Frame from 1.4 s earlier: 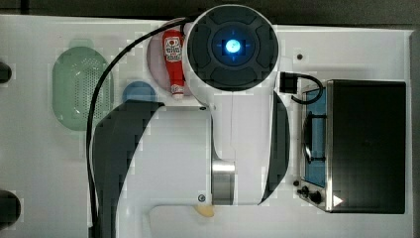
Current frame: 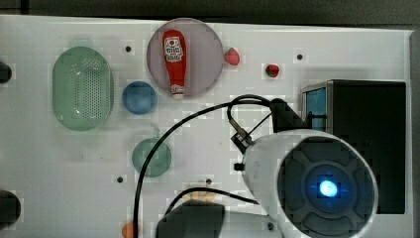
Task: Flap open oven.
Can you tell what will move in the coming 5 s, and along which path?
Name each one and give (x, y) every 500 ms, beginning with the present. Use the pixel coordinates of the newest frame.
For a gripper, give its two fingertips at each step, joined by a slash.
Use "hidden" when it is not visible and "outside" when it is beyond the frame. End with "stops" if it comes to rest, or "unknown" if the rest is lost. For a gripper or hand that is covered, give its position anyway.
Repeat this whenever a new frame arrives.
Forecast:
blue oven door with black handle: (315, 137) (315, 137) (315, 137) (315, 137) (315, 137) (309, 137) (302, 136) (293, 136) (280, 135) stops
gripper: (262, 167)/(252, 155) (309, 157)/(295, 150) (339, 150)/(326, 147) (334, 145)/(322, 143) (324, 144)/(314, 142) (326, 143)/(315, 142) (304, 139)/(293, 139) (281, 136)/(271, 136) (259, 139)/(252, 140) (254, 139)/(246, 139) (242, 123)/(233, 118)

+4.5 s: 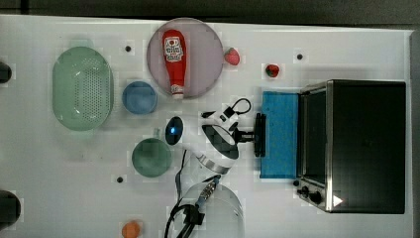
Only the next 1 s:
gripper: (254, 139)/(247, 139) (243, 124)/(234, 119) (233, 128)/(225, 120)

